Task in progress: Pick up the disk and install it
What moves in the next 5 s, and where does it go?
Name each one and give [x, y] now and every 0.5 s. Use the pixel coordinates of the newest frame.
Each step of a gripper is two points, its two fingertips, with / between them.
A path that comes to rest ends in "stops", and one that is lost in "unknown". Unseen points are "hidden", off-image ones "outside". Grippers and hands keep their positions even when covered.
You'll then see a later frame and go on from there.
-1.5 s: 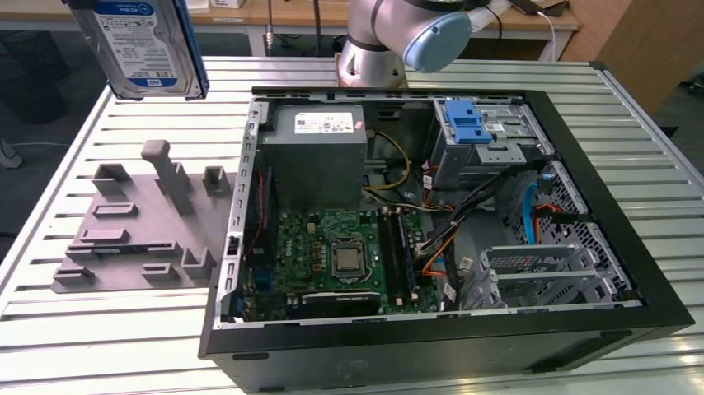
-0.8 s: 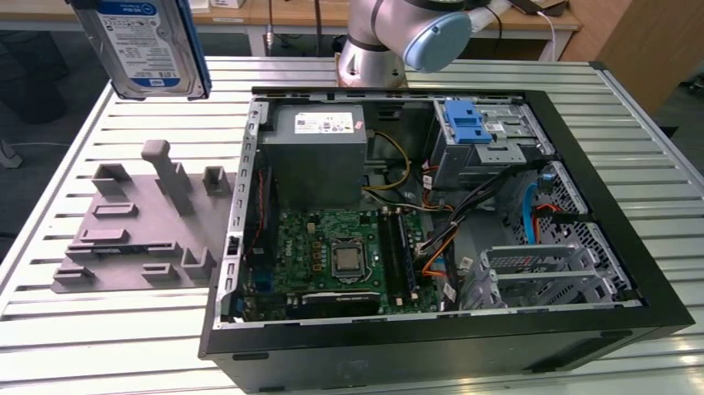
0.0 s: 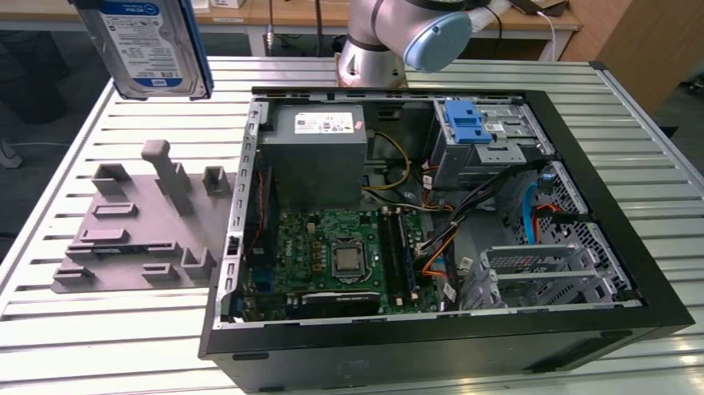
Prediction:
hard disk in blue caddy: [145, 27] [147, 27] [149, 27] [150, 27] [152, 27] [154, 27] [157, 27] [158, 29] [158, 31] stops
gripper: outside/[98, 9] outside/[100, 9] outside/[102, 9] outside/[104, 9] outside/[106, 9] outside/[109, 9] outside/[111, 9] outside/[115, 9] outside/[115, 11] stops

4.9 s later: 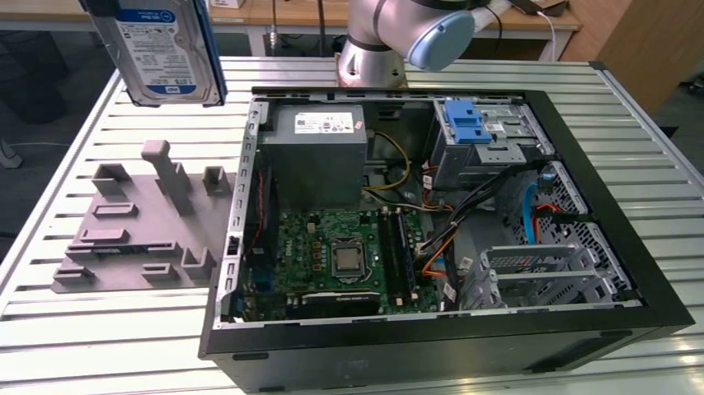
hard disk in blue caddy: [160, 34] [165, 35] [170, 36] [175, 37] [180, 37] [184, 37] [188, 38] [196, 38] [205, 38] [209, 38] [214, 38]
gripper: [123, 4]/[114, 16] [127, 5]/[118, 17] [133, 6]/[124, 18] [140, 6]/[132, 19] [145, 7]/[137, 19] [150, 7]/[142, 20] [156, 7]/[148, 20] [166, 8]/[159, 20] [171, 8]/[164, 20] [176, 8]/[169, 21] [181, 8]/[174, 21]

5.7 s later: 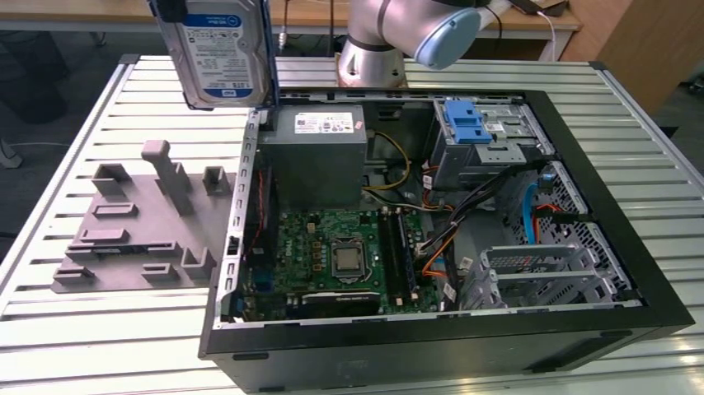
hard disk in blue caddy: [220, 38] [224, 38] [229, 38] [233, 38] [238, 38] [242, 39] [246, 41] [247, 44] [248, 47] [249, 50] [250, 53]
gripper: [187, 9]/[181, 21] [192, 9]/[186, 21] [197, 9]/[191, 21] [201, 9]/[196, 22] [206, 10]/[201, 22] [212, 10]/[207, 22] [217, 11]/[212, 23] [218, 13]/[213, 26] [218, 16]/[213, 29] [218, 19]/[213, 32] [218, 22]/[213, 36]

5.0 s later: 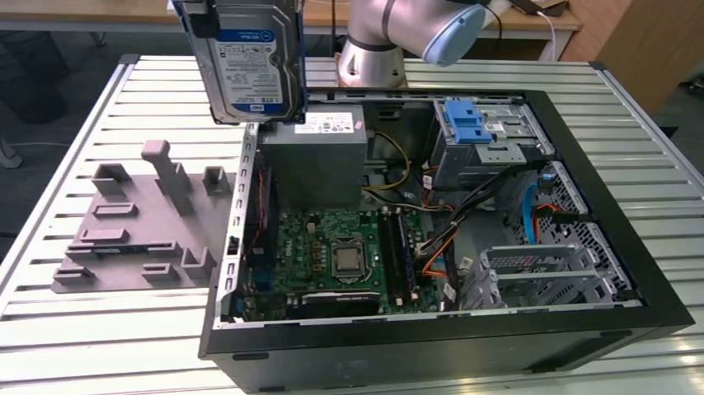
hard disk in blue caddy: [250, 53] [251, 55] [255, 57] [261, 58] [268, 59] [275, 60] [281, 61] [288, 62] [294, 63] [299, 64] [305, 65]
gripper: [218, 22]/[213, 36] [218, 25]/[214, 39] [223, 27]/[219, 40] [230, 28]/[226, 42] [237, 28]/[233, 42] [244, 29]/[240, 43] [250, 30]/[247, 44] [257, 31]/[254, 45] [263, 32]/[260, 46] [269, 33]/[267, 47] [275, 34]/[273, 48]

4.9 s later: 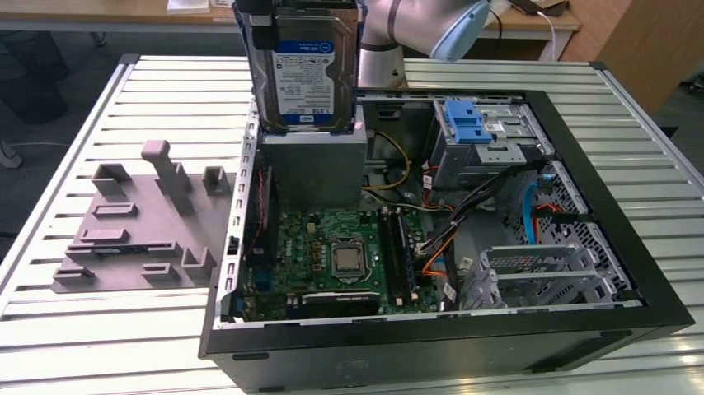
hard disk in blue caddy: [304, 65] [310, 66] [316, 67] [322, 68] [325, 71] [328, 73] [332, 76] [336, 79] [345, 81] [353, 82] [363, 83]
gripper: [274, 34]/[272, 48] [281, 35]/[279, 49] [287, 36]/[285, 50] [293, 37]/[292, 51] [297, 38]/[296, 53] [298, 42]/[297, 57] [300, 45]/[299, 60] [305, 48]/[304, 63] [313, 49]/[313, 65] [323, 51]/[322, 66] [332, 52]/[332, 67]

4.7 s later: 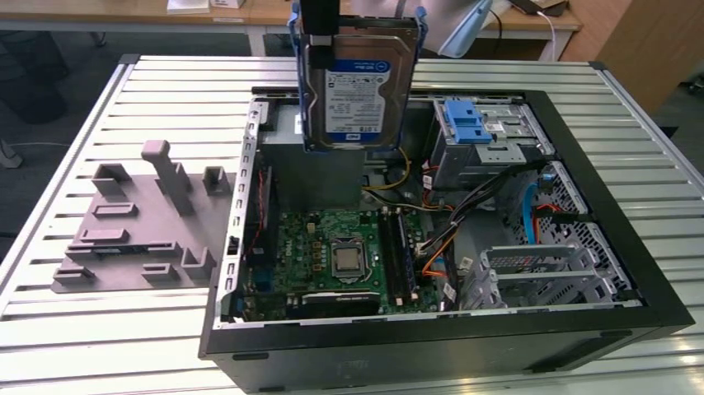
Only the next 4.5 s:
hard disk in blue caddy: [356, 82] [367, 83] [377, 84] [384, 85] [388, 86] [393, 87] [393, 88] stops
gripper: [326, 51]/[326, 67] [336, 52]/[336, 68] [345, 53]/[347, 69] [354, 54]/[355, 70] [358, 55]/[360, 70] [361, 55]/[363, 71] [361, 55]/[363, 71] [362, 57]/[363, 73] stops

